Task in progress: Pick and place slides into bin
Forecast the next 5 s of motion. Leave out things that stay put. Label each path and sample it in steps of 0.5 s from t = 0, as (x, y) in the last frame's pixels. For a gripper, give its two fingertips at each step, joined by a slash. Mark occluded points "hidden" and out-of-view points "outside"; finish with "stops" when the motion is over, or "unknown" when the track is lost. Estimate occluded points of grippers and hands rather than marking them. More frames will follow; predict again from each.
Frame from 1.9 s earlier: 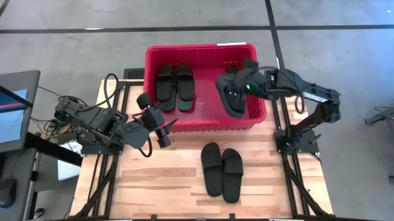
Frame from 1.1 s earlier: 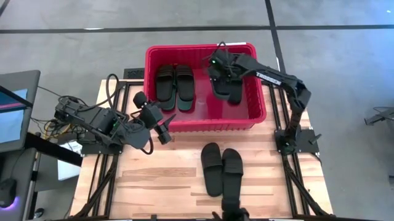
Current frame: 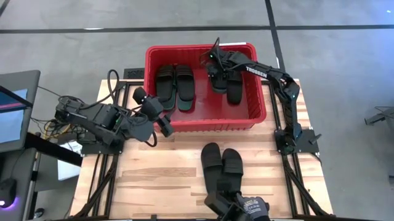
black slide sandal: (217, 75) (219, 72) (219, 73) (218, 80) (219, 77) (220, 80) (218, 83) stops
robot's left gripper: (169, 96)/(176, 106) (169, 95)/(176, 105) (169, 95)/(176, 105) (169, 95)/(177, 105) (169, 95)/(177, 105) (170, 96)/(177, 106) (170, 97)/(177, 107) (170, 99)/(178, 109) (170, 99)/(178, 109) (171, 101)/(178, 111) (171, 104)/(177, 114)

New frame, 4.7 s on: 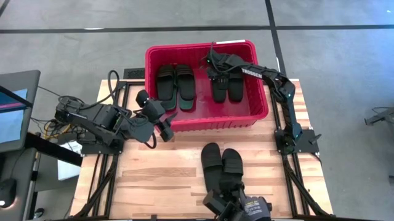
robot's left gripper: (171, 102)/(178, 112) (171, 105)/(177, 116) (170, 107)/(177, 117) (171, 108)/(176, 119) (172, 111)/(177, 122) (179, 112)/(185, 123) (179, 104)/(187, 114) (196, 136)/(198, 147) (209, 156)/(212, 167) (213, 170)/(215, 180) (213, 165)/(214, 175)
robot's right gripper: (221, 77)/(221, 69) (219, 78)/(218, 70) (217, 70)/(218, 61) (226, 65)/(230, 54) (248, 83)/(252, 71) (259, 104)/(260, 91) (265, 120)/(263, 109) (257, 148)/(255, 140) (253, 155)/(252, 148) (258, 161)/(257, 154) (260, 161)/(259, 154)

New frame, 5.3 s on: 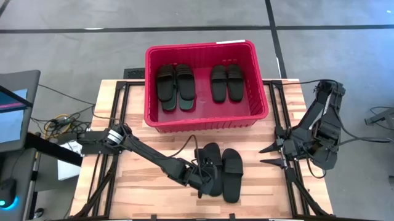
black slide sandal: (212, 169) (212, 169) (212, 168) (213, 167) (219, 162) (224, 145) (223, 121) (222, 98) (219, 86) (217, 79) (217, 73)
robot's left gripper: (214, 162)/(214, 172) (215, 162)/(215, 171) (211, 156)/(212, 164) (213, 158)/(213, 159) (218, 151)/(218, 151) (223, 131)/(223, 131) (223, 108)/(223, 108) (220, 84)/(220, 84) (218, 72)/(218, 72) (215, 61)/(215, 61) (216, 61)/(216, 61)
robot's right gripper: (260, 161)/(259, 154) (260, 161)/(259, 153) (260, 160)/(259, 153) (259, 159)/(258, 152) (259, 159)/(258, 152) (259, 159)/(258, 152) (262, 153)/(261, 145) (266, 135)/(266, 128) (264, 125)/(264, 118) (261, 119)/(263, 112) (261, 113)/(262, 106)

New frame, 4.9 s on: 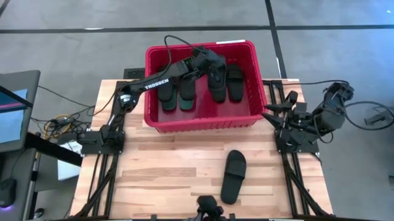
black slide sandal: (216, 73) (219, 75) (220, 76) (217, 77) (220, 77) (220, 82) stops
robot's left gripper: (214, 61)/(214, 61) (217, 63)/(217, 63) (217, 66)/(217, 66) (215, 64)/(216, 66) (217, 63)/(220, 67) (217, 65)/(220, 69) (216, 65)/(220, 70) (220, 60)/(223, 64) (225, 86)/(226, 92) (217, 122)/(219, 130) (186, 128)/(191, 135)
robot's right gripper: (261, 113)/(263, 107) (260, 112)/(262, 106) (260, 112)/(262, 106) (260, 112)/(262, 106) (260, 112)/(262, 106) (260, 112)/(262, 106) (260, 114)/(261, 107) (259, 120)/(260, 113) (255, 146)/(254, 139) (255, 154)/(253, 148) (242, 157)/(244, 150)

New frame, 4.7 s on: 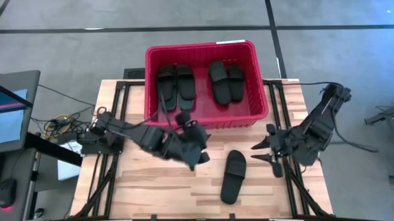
black slide sandal: (233, 176) (233, 176) (233, 176) (233, 176) (233, 176) (233, 176) (233, 174) (231, 176) (226, 177) (225, 169) (233, 146)
robot's left gripper: (207, 125)/(211, 133) (180, 131)/(184, 138) (169, 134)/(173, 141) (167, 134)/(172, 141) (166, 134)/(171, 141) (165, 138)/(170, 144) stops
robot's right gripper: (251, 156)/(250, 150) (239, 162)/(240, 156) (235, 176)/(237, 170) (237, 176)/(240, 171) (235, 176)/(237, 171) (232, 175)/(234, 170) (233, 170)/(235, 166) (235, 167)/(235, 166) (231, 165)/(231, 165) (228, 157)/(228, 157) (233, 130)/(233, 130)

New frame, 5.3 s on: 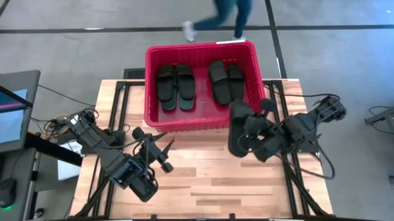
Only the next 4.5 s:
black slide sandal: (241, 128) (252, 108) (246, 92) (239, 87) (238, 84) (238, 82) (238, 79) stops
robot's left gripper: (168, 132)/(174, 138) (172, 107)/(179, 112) (186, 100)/(192, 106) (192, 102)/(197, 109) (192, 98)/(197, 105) (197, 95)/(202, 101) stops
robot's right gripper: (243, 115)/(243, 115) (257, 95)/(257, 95) (248, 81)/(248, 81) (239, 77)/(239, 77) (236, 73)/(236, 73) (237, 72)/(237, 72) (236, 69)/(236, 69) (237, 66)/(237, 66) (236, 69)/(236, 68) (237, 70)/(237, 67)

